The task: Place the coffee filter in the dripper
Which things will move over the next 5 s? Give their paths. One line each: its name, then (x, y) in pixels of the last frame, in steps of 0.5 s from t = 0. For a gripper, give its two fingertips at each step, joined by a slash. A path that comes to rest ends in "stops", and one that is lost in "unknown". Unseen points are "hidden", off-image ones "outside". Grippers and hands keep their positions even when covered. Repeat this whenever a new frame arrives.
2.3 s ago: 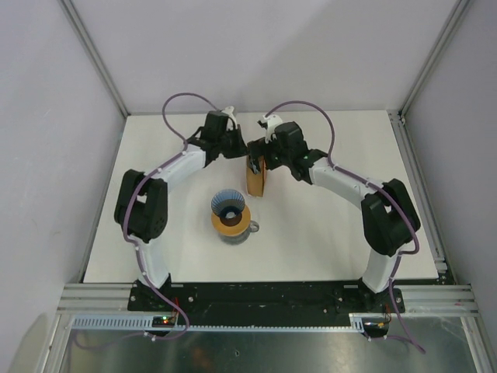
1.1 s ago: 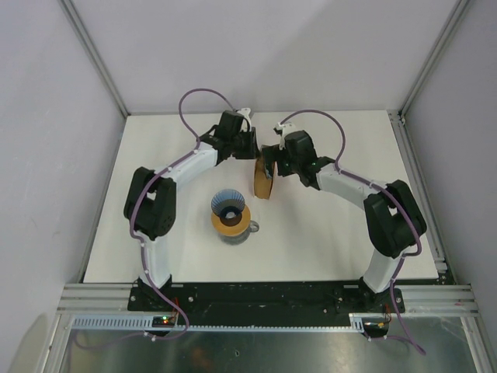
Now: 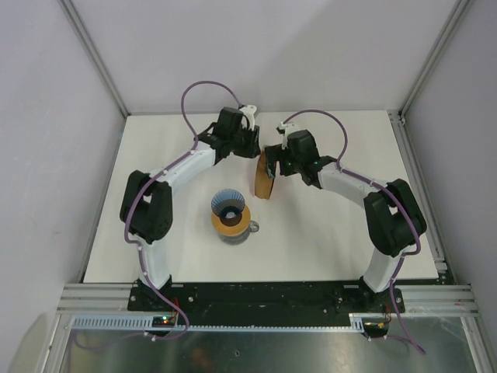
robot's right gripper: (267, 169)/(289, 163) (266, 169)/(289, 163) (266, 170)/(288, 164) (269, 170)/(291, 164) (273, 170)/(295, 164) (273, 170)/(296, 164) (273, 169)/(295, 164) (258, 164)/(279, 153) (243, 170)/(251, 164) (246, 174)/(251, 171) (254, 171)/(259, 170)

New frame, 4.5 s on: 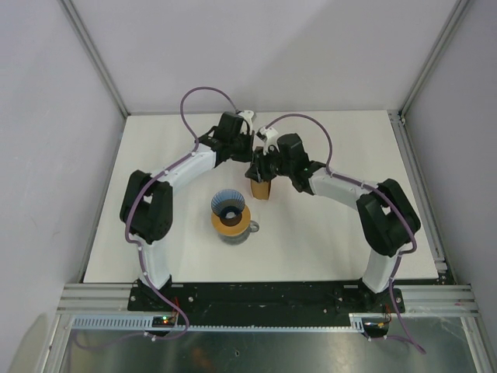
orange pack of coffee filters: (261, 174) (264, 173) (266, 171) (271, 170) (265, 180) (263, 181) (263, 180) (269, 178) (273, 177) (258, 183) (268, 184)
brown paper coffee filter: (254, 173) (256, 173) (259, 173) (263, 173) (257, 181) (255, 181) (255, 181) (262, 179) (266, 179) (253, 180) (262, 182)
robot's left gripper: (254, 157)/(254, 157) (254, 158)/(254, 158) (256, 159)/(256, 159) (258, 160)/(258, 160) (258, 161)/(258, 161) (254, 162)/(254, 162) (256, 161)/(256, 161) (261, 161)/(261, 161) (261, 161)/(261, 161) (264, 161)/(264, 161) (272, 166)/(272, 166)
robot's right gripper: (246, 174)/(251, 171) (255, 171)/(259, 169) (260, 169)/(265, 168) (268, 167)/(275, 165) (255, 166)/(263, 162) (248, 169)/(253, 166) (249, 172)/(254, 170) (260, 169)/(265, 167) (259, 170)/(269, 166) (263, 159)/(273, 152) (280, 165)/(295, 154)

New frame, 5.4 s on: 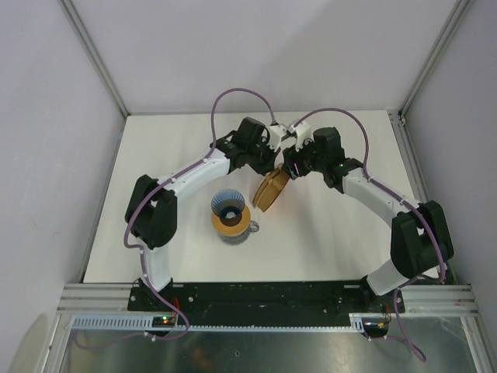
orange pack of coffee filters: (271, 189) (272, 189) (273, 189) (273, 189) (273, 189) (274, 191) (273, 187) (272, 182) (274, 190) (275, 191) (281, 185)
brown paper coffee filter: (266, 186) (266, 186) (266, 186) (268, 185) (268, 185) (269, 187) (269, 183) (268, 177) (270, 186) (270, 187) (276, 181)
robot's left gripper: (274, 169)/(274, 169) (274, 170)/(274, 170) (275, 169)/(275, 169) (273, 155)/(279, 161) (284, 176)/(286, 180) (281, 179)/(283, 184) (273, 174)/(276, 179) (268, 168)/(273, 174) (267, 163)/(271, 168) (270, 169)/(275, 178) (269, 167)/(274, 175)
robot's right gripper: (282, 168)/(293, 160) (286, 168)/(293, 163) (288, 169)/(289, 169) (292, 170)/(292, 170) (295, 172)/(295, 172) (296, 173)/(296, 173) (296, 173)/(296, 173) (296, 174)/(296, 174) (294, 174)/(294, 174) (294, 175)/(294, 175) (314, 163)/(314, 163)

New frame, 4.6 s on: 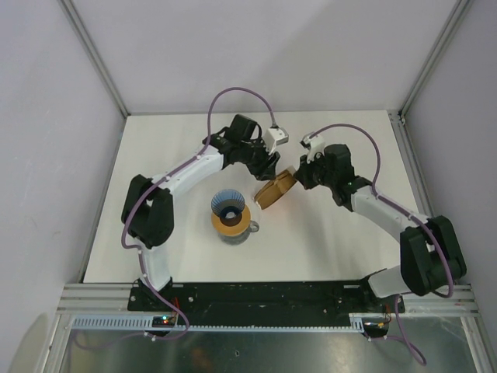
orange pack of coffee filters: (276, 189) (283, 183) (290, 178) (297, 173) (297, 173) stops
brown paper coffee filter: (271, 185) (278, 180) (285, 174) (293, 169) (292, 169) (291, 170) (290, 171) (291, 170) (291, 169) (291, 170) (288, 174)
robot's left gripper: (270, 169)/(275, 177) (269, 166)/(274, 173) (277, 175)/(279, 179) (280, 176)/(282, 182) (274, 168)/(276, 179) (280, 174)/(281, 186) (280, 177)/(281, 184) (281, 175)/(282, 181) (281, 177)/(281, 177) (280, 182)/(280, 182) (281, 184)/(281, 186)
robot's right gripper: (295, 174)/(295, 174) (318, 163)/(318, 163) (318, 160)/(318, 160) (317, 160)/(317, 160) (316, 161)/(316, 161) (314, 162)/(314, 162) (313, 162)/(313, 162) (312, 161)/(312, 161) (312, 160)/(312, 160) (318, 160)/(318, 160) (312, 162)/(312, 162)

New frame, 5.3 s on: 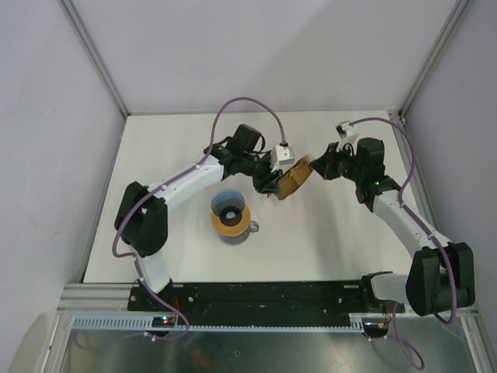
robot's left gripper: (279, 183)/(281, 192) (275, 168)/(276, 173) (274, 173)/(276, 182) (279, 176)/(280, 186) (269, 168)/(272, 179) (273, 170)/(275, 182) (278, 178)/(280, 187) (276, 172)/(279, 184) (271, 165)/(274, 177) (276, 171)/(279, 182) (278, 181)/(279, 182)

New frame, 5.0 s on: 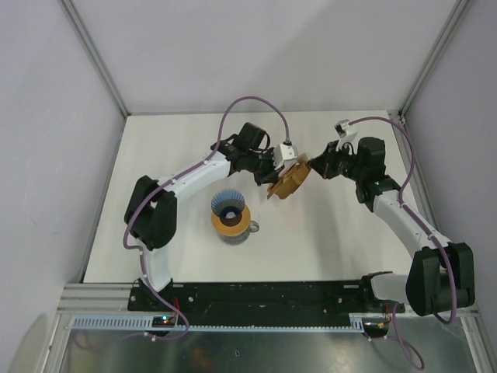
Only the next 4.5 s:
orange pack of coffee filters: (290, 177) (289, 183) (291, 184) (292, 183) (290, 183) (286, 182) (286, 178) (287, 171) (284, 168) (279, 171)
brown paper coffee filter: (284, 173) (284, 175) (283, 171) (279, 165) (267, 158) (258, 158) (258, 164) (266, 161) (279, 160) (285, 154)
robot's left gripper: (279, 182)/(279, 182) (278, 182)/(278, 182) (278, 178)/(278, 178) (272, 165)/(272, 165) (257, 153)/(257, 153) (253, 155)/(253, 155) (250, 162)/(250, 162) (261, 161)/(261, 161) (270, 163)/(270, 163) (278, 158)/(278, 158)
robot's right gripper: (308, 162)/(308, 162) (309, 168)/(309, 168) (313, 171)/(313, 171) (317, 171)/(317, 171) (317, 170)/(317, 170) (307, 171)/(307, 171) (311, 167)/(311, 167) (309, 161)/(309, 161) (303, 160)/(303, 160) (299, 162)/(299, 162)

